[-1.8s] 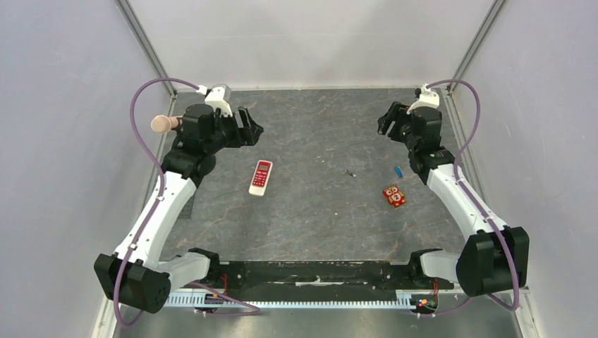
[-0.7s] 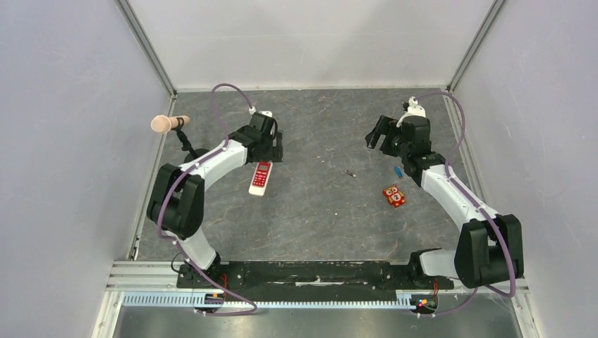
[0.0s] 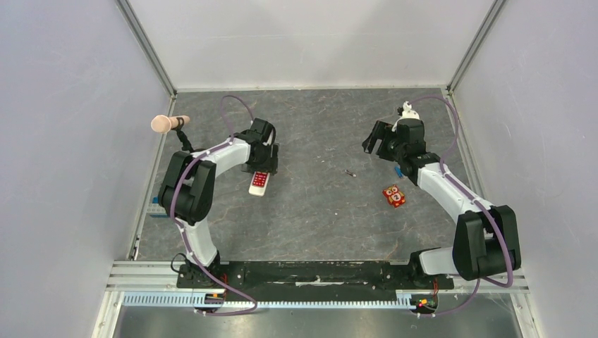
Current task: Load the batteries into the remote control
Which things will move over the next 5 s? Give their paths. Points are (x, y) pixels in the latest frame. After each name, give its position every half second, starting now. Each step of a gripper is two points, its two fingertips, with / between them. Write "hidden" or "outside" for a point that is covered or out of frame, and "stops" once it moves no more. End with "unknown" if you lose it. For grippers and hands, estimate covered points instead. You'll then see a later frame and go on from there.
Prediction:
red and white remote control: (261, 177) (273, 159) (290, 135) (299, 124) (300, 124) (287, 122) (287, 124) (286, 130) (284, 130) (280, 121) (278, 112)
white battery cover: hidden hidden hidden hidden hidden hidden hidden hidden (292, 143) (294, 134) (295, 124)
robot's left gripper: (255, 172)/(272, 173) (264, 170)/(276, 169) (288, 126)/(297, 125) (301, 113)/(305, 113) (303, 114)/(305, 115) (292, 116)/(301, 116) (283, 125)/(290, 124) (284, 129)/(289, 128) (285, 127)/(288, 127) (273, 109)/(275, 108) (271, 104)/(272, 103)
robot's right gripper: (364, 144)/(384, 150) (344, 150)/(364, 152) (308, 146)/(321, 137) (300, 142)/(305, 129) (297, 139)/(298, 133) (283, 136)/(291, 129) (286, 144)/(299, 134) (287, 151)/(298, 138) (287, 154)/(307, 134) (296, 127)/(305, 125) (292, 118)/(293, 123)

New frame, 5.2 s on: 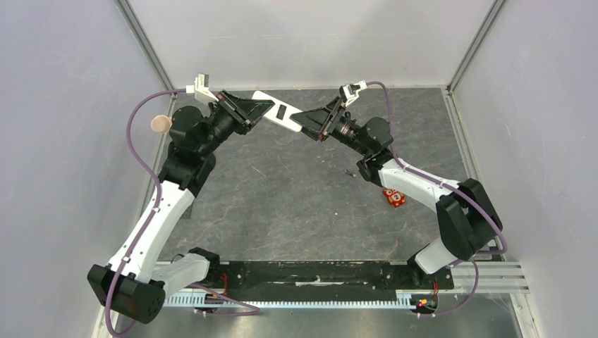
red and white remote control: (278, 111) (277, 114) (274, 115) (270, 117) (262, 124) (253, 129) (254, 131) (261, 131) (271, 120) stops
white battery cover: (295, 122) (293, 125) (291, 127) (289, 130) (288, 140) (297, 156) (301, 176) (301, 181) stops
robot's left gripper: (271, 103)/(272, 101) (268, 104)/(269, 103) (263, 105)/(263, 104) (261, 108)/(263, 107) (257, 116)/(259, 116) (247, 122)/(250, 121) (249, 124)/(252, 123) (256, 125)/(258, 124) (265, 110)/(266, 110) (267, 108)/(269, 105) (272, 120)/(275, 118)
robot's right gripper: (292, 116)/(291, 120) (291, 122)/(290, 123) (289, 124)/(289, 127) (286, 126)/(287, 129) (284, 133)/(285, 135) (291, 144)/(292, 144) (308, 168)/(313, 168) (295, 152)/(309, 151) (291, 132)/(294, 131) (289, 121)/(289, 121) (288, 122)/(288, 122)

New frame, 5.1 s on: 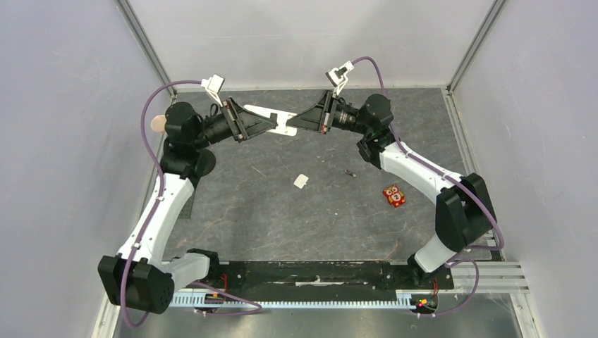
red and white remote control: (270, 120) (270, 124) (257, 130) (255, 131) (256, 131) (256, 131) (256, 132) (255, 133) (255, 135) (258, 141) (265, 147)
robot's left gripper: (274, 123)/(276, 122) (275, 127)/(276, 126) (260, 134)/(262, 133) (260, 134)/(262, 133) (260, 134)/(262, 133) (260, 134)/(262, 133) (261, 135)/(262, 134) (260, 137)/(262, 136) (259, 137)/(261, 137) (262, 143)/(263, 143) (269, 150)/(270, 149)
robot's right gripper: (287, 122)/(287, 122) (291, 123)/(294, 124) (335, 135)/(349, 138) (369, 158)/(386, 159) (357, 164)/(368, 167) (343, 165)/(350, 175) (349, 168)/(353, 178) (351, 168)/(354, 177) (353, 171)/(355, 176) (355, 175)/(356, 176) (357, 161)/(358, 161)

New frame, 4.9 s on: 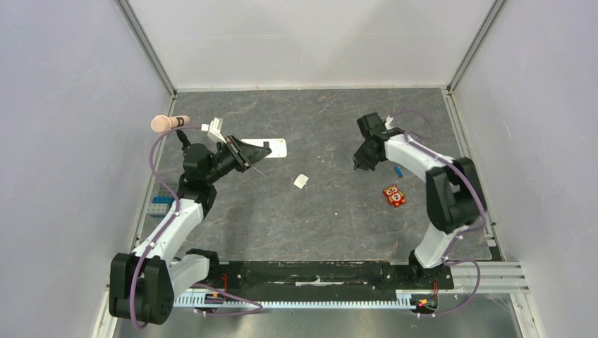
red and white remote control: (264, 148) (270, 147) (275, 149) (283, 147) (287, 144) (286, 142) (284, 140) stops
black battery: (355, 167) (336, 133) (325, 138) (312, 139) (303, 140) (302, 139) (301, 138) (301, 137) (301, 137) hidden hidden
robot's left gripper: (269, 150)/(270, 149) (276, 149)/(277, 148) (280, 151)/(281, 151) (294, 148)/(294, 148) (293, 145)/(293, 144) (292, 143)/(292, 142) (292, 142)/(292, 141) stops
robot's right gripper: (358, 165)/(359, 166) (337, 128)/(338, 128) (326, 134)/(326, 134) (310, 137)/(311, 137) (302, 133)/(302, 133) (302, 132)/(303, 132) (300, 134)/(301, 133) (299, 134)/(301, 133) (298, 135)/(303, 133) (296, 132)/(306, 129) (300, 127)/(327, 126)

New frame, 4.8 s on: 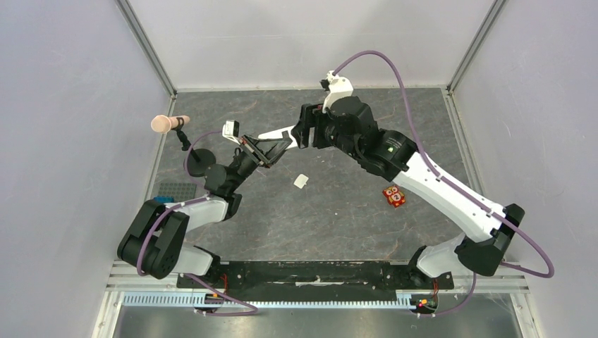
robot's right gripper: (294, 129)/(316, 125) (309, 122)/(331, 131) (296, 119)/(308, 135) (293, 114)/(302, 132) (290, 115)/(297, 133) (292, 120)/(295, 131) (295, 122)/(296, 129) (293, 122)/(297, 132) (300, 116)/(308, 130) (297, 127)/(308, 134) (298, 131)/(305, 135)

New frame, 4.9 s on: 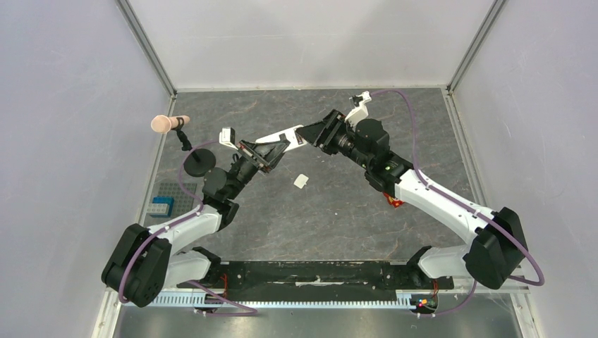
red and white remote control: (281, 141) (281, 142) (282, 143) (271, 148) (281, 157) (285, 160) (282, 158) (281, 157) (286, 158) (297, 154) (297, 158)
black battery: (298, 136) (298, 137) (299, 139) (288, 145) (296, 158) (300, 162) (297, 160) (296, 159) (301, 159) (312, 155) (312, 158)
blue battery: hidden hidden hidden hidden (399, 172) (399, 172) (399, 172) (381, 173) (338, 168) (330, 163) (322, 168)
robot's left gripper: (289, 141)/(288, 140) (289, 143)/(289, 141) (289, 144)/(289, 143) (278, 149)/(279, 148) (286, 160)/(288, 159) (290, 163)/(292, 162) (287, 161)/(289, 160) (286, 159)/(288, 159) (292, 159)/(294, 159) (303, 156)/(304, 155) (302, 160)/(303, 158)
robot's right gripper: (297, 131)/(306, 135) (299, 132)/(301, 133) (298, 130)/(310, 137) (321, 147)/(337, 151) (390, 163)/(410, 169) (396, 173)/(410, 174) (397, 173)/(401, 174) (383, 172)/(383, 172) (336, 170)/(336, 170) (330, 164)/(331, 164) (320, 170)/(321, 170)

